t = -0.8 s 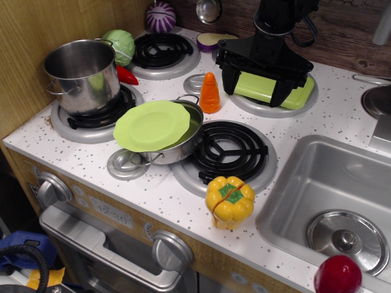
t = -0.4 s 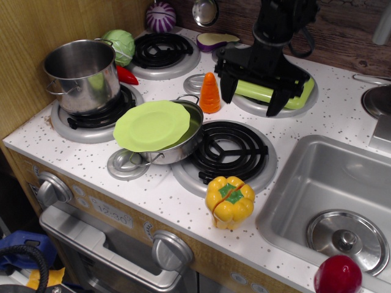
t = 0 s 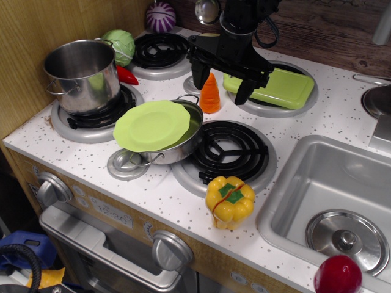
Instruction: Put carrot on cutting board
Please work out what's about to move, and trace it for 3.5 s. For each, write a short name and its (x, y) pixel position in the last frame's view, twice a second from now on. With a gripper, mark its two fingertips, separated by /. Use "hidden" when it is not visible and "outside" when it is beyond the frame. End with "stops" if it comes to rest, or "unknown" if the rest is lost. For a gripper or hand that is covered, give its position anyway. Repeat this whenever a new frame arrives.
orange toy carrot: (210, 95) (210, 95) (210, 95) (208, 94) (208, 90) (227, 80) (246, 71) (261, 63)
black robot gripper: (199, 89)/(238, 104) (192, 87)/(229, 101) (185, 85)/(219, 98) (192, 96)/(217, 105) (195, 93)/(218, 100) (214, 83)/(236, 91) (233, 72)/(255, 82) (249, 64)/(269, 74)

